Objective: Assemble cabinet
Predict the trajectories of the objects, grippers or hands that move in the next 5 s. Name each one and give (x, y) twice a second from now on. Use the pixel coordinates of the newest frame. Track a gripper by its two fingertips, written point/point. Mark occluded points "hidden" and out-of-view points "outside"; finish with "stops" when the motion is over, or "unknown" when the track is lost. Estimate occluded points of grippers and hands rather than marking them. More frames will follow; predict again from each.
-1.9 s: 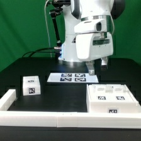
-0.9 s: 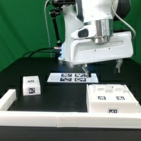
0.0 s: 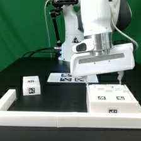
white cabinet body with doors: (112, 100) (112, 100) (112, 100) (111, 99) (109, 98) (107, 94) (106, 89) (107, 88) (107, 88) (108, 90) (108, 91)
gripper: (92, 88)/(116, 84) (92, 90)/(116, 86) (91, 98)/(115, 94) (95, 99)/(113, 96) (100, 98)/(103, 97) (100, 89)/(100, 89) (101, 74)/(101, 74) (102, 70)/(102, 70) (104, 62)/(104, 62) (106, 61)/(106, 61) (105, 61)/(109, 60)

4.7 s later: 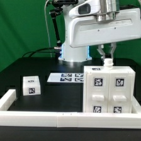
white cabinet top block: (31, 85) (31, 85) (31, 85) (31, 85) (31, 85) (32, 85) (33, 85) (33, 85) (35, 84) (42, 78) (59, 66)
gripper: (107, 60)/(107, 60) (99, 65)/(108, 64) (51, 71)/(74, 68) (41, 71)/(64, 68) (31, 73)/(53, 70) (15, 79)/(38, 77) (22, 83)/(44, 80) (22, 85)/(44, 82) (26, 86)/(41, 84) (30, 78)/(44, 75) (52, 56)/(69, 55)

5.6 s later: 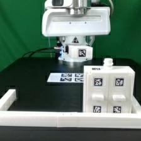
white cabinet body with doors: (108, 91) (108, 91) (108, 91) (108, 91) (109, 91) (109, 91) (111, 91) (111, 91) (112, 91) stops
white cabinet top block: (79, 51) (91, 48) (101, 47) (106, 51) (110, 54) (112, 57) (113, 60) (113, 60) (113, 60) (112, 60) (112, 59)
gripper: (68, 52)/(86, 51) (76, 47)/(95, 46) (84, 47)/(103, 46) (93, 50)/(112, 48) (95, 56)/(114, 53) (100, 61)/(119, 58) (100, 62)/(119, 59) (100, 62)/(119, 59) (101, 62)/(122, 59) (104, 62)/(125, 59) (106, 62)/(124, 59)

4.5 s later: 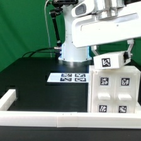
white cabinet body with doors: (114, 91) (113, 90) (110, 90) (109, 90) stops
gripper: (104, 62)/(125, 59) (106, 62)/(124, 59) (109, 60)/(118, 60) (111, 60)/(116, 60) (110, 50)/(121, 46) (111, 44)/(122, 39) (104, 49)/(130, 41) (100, 50)/(131, 42) (102, 49)/(127, 43) (104, 49)/(121, 45) (109, 53)/(114, 51)

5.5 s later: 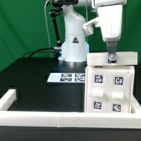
white cabinet body with doors: (109, 90) (108, 89) (109, 89) (109, 89) (110, 89) (112, 89) (114, 89) (115, 89) stops
white cabinet top block: (112, 59) (110, 58) (111, 58) (112, 59) (113, 59) (113, 58) (114, 58) (116, 58) (120, 57) (122, 59) (122, 59)
gripper: (112, 59)/(111, 56) (111, 59)/(111, 57) (106, 60)/(114, 57) (103, 60)/(118, 57) (101, 60)/(121, 57) (101, 60)/(122, 57) (104, 59)/(123, 56) (109, 59)/(125, 57) (115, 58)/(125, 57) (112, 53)/(129, 50) (113, 45)/(132, 39)

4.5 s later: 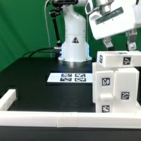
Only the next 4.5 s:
white cabinet body with doors: (116, 90) (116, 90) (116, 90) (116, 90) (116, 90) (116, 90) (116, 90) (115, 90) (114, 90) (113, 89)
gripper: (112, 53)/(129, 50) (113, 45)/(132, 39) (109, 46)/(139, 39) (108, 46)/(139, 40) (114, 47)/(136, 43) (118, 48)/(128, 45) (126, 52)/(121, 49) (130, 57)/(115, 54) (127, 58)/(117, 55) (121, 58)/(116, 55)

